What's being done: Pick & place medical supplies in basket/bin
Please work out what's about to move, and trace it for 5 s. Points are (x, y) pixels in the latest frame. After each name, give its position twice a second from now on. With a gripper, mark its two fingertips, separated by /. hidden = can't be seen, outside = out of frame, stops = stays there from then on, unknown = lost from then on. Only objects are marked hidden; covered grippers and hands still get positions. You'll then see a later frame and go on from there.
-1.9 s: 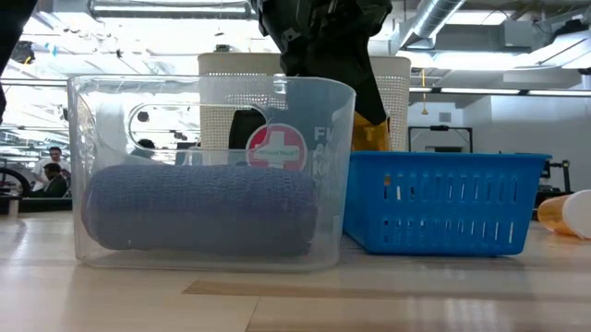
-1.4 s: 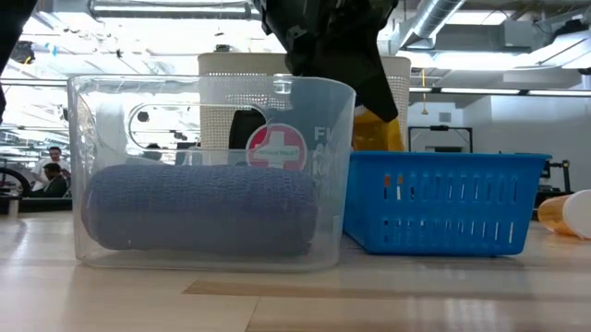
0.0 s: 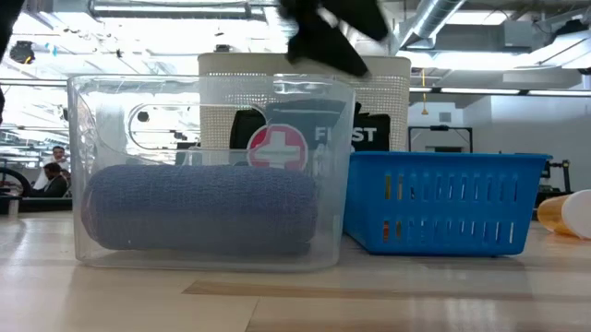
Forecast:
robot's left gripper: (370, 77)/(389, 44) outside outside outside outside outside outside outside outside outside outside

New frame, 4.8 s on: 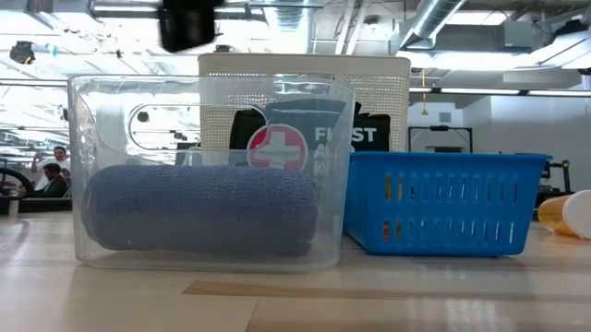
amber pill bottle: hidden hidden (385, 106) (409, 159) (440, 211) stops
amber pill bottle with white cap: (569, 214) (569, 214) (569, 214) (569, 214) (569, 214) (569, 214) (569, 214) (569, 214) (569, 214) (571, 214) (561, 204)
robot's left gripper: outside (387, 30)/outside (378, 85)/(408, 59) (382, 99)/(412, 78) (383, 108)/(414, 88) (365, 6)/outside outside outside stops
robot's right gripper: outside outside outside outside outside outside (518, 94)/(560, 108) (529, 184)/(586, 186) (526, 216)/(582, 218) (530, 231)/(573, 233) (469, 181)/(506, 194)

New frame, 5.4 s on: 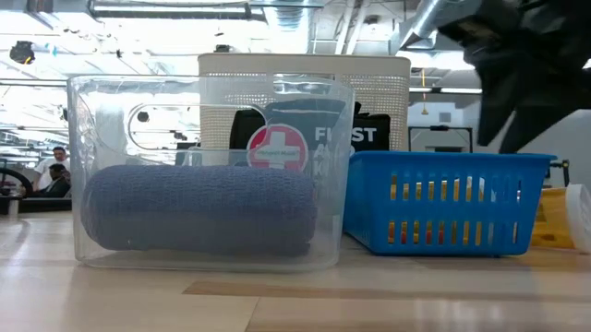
amber pill bottle with white cap: (554, 218) (555, 218) (555, 218) (556, 218) (559, 215) (563, 205) (562, 169) (489, 103) (440, 174) (438, 201) (438, 201)
robot's left gripper: outside outside outside outside outside outside outside outside outside outside (201, 25)/outside
robot's right gripper: (485, 147)/(504, 156) (536, 149)/(569, 164) (492, 161)/(521, 177) (518, 222)/(545, 229) (493, 231)/(520, 233) (515, 236)/(537, 234) (518, 197)/(541, 203) (433, 98)/(459, 123) (395, 112)/(429, 143) (417, 64)/(451, 103) outside/(492, 43)

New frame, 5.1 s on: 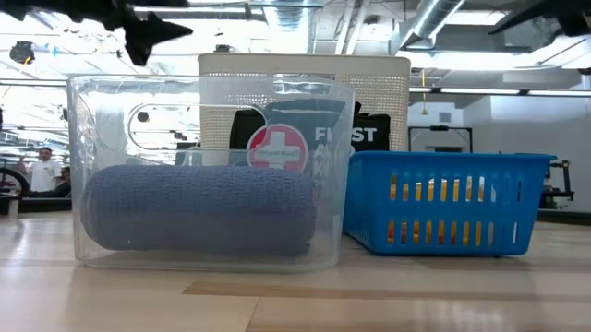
robot's left gripper: (195, 30)/(190, 4) (153, 59)/(141, 38) (138, 59)/(117, 38) (150, 79)/(133, 61) (160, 97)/(151, 81) (161, 106)/(152, 90) stops
robot's right gripper: outside/(492, 33) outside/(489, 31) outside/(491, 40) (463, 3)/(489, 43) outside/(442, 13) outside (463, 48)/(440, 68) (482, 72)/(459, 89) (468, 76)/(454, 93) stops

